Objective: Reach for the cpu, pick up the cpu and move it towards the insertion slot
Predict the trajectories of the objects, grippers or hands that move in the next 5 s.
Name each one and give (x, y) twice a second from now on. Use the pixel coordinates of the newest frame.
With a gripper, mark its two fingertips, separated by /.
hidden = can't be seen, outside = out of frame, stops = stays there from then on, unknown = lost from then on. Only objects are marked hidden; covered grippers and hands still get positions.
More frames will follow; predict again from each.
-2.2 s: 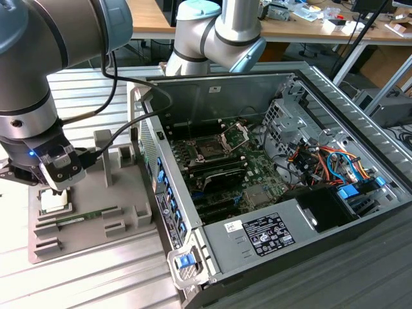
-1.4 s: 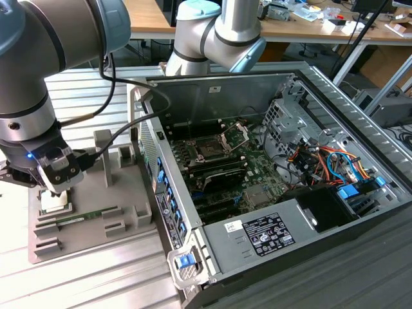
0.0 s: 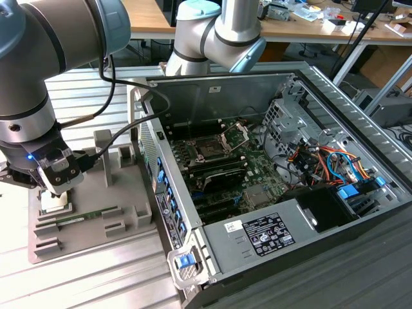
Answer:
gripper: (56, 190)/(56, 190) (56, 190)/(56, 190) (56, 190)/(56, 190) (56, 190)/(56, 190) (56, 190)/(56, 190) (60, 189)/(51, 191) (67, 187)/(44, 193) (72, 185)/(38, 193) stops

